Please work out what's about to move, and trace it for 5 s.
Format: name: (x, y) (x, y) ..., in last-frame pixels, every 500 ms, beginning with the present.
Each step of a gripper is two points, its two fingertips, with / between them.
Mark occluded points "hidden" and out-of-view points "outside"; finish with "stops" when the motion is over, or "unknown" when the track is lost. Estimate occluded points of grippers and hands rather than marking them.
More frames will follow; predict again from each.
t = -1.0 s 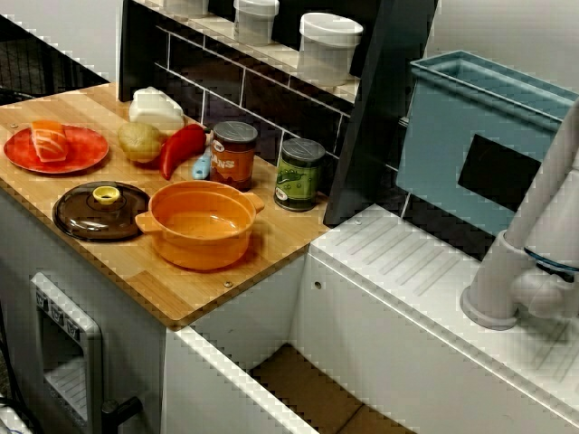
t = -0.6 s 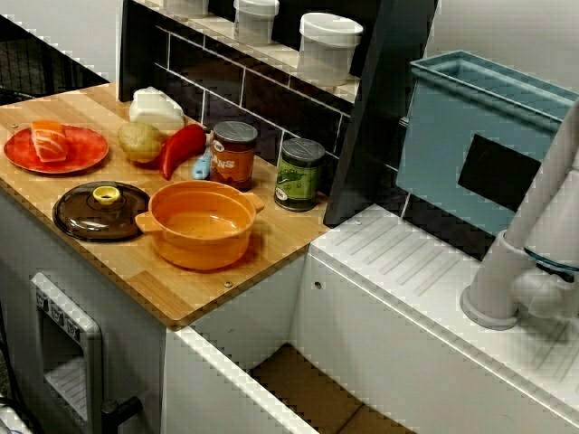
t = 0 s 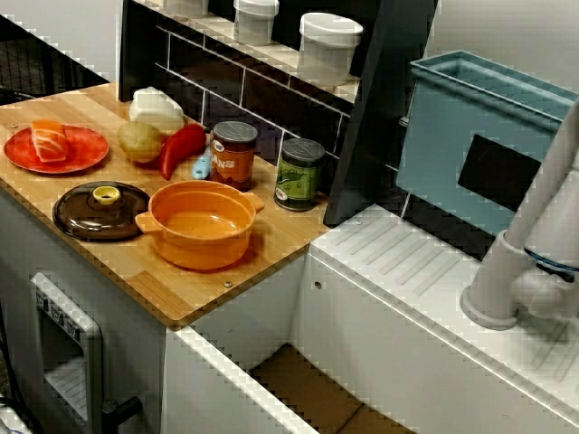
black robot gripper: outside (82, 12)/(132, 14) (69, 39)/(126, 44) (49, 50)/(108, 55) (32, 47)/(85, 50) (31, 51)/(85, 52) (26, 63)/(82, 56) (34, 75)/(90, 67) (31, 99)/(87, 94) (24, 121)/(81, 118) (13, 118)/(71, 118)

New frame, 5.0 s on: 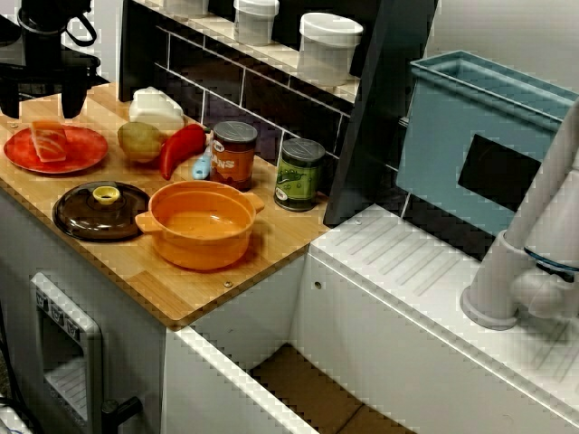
salmon sushi piece: (49, 141) (49, 141) (49, 141) (49, 141) (48, 142) (49, 140) (56, 129) (79, 93) (100, 96) (121, 99) (142, 102)
black robot gripper: (13, 118)/(71, 118) (19, 115)/(76, 114) (21, 124)/(76, 123) (16, 134)/(73, 137) (20, 143)/(71, 146) (26, 148)/(71, 151) (33, 139)/(78, 144) (57, 104)/(102, 108) (78, 107)/(124, 112) (99, 110)/(146, 116) (120, 113)/(167, 120)

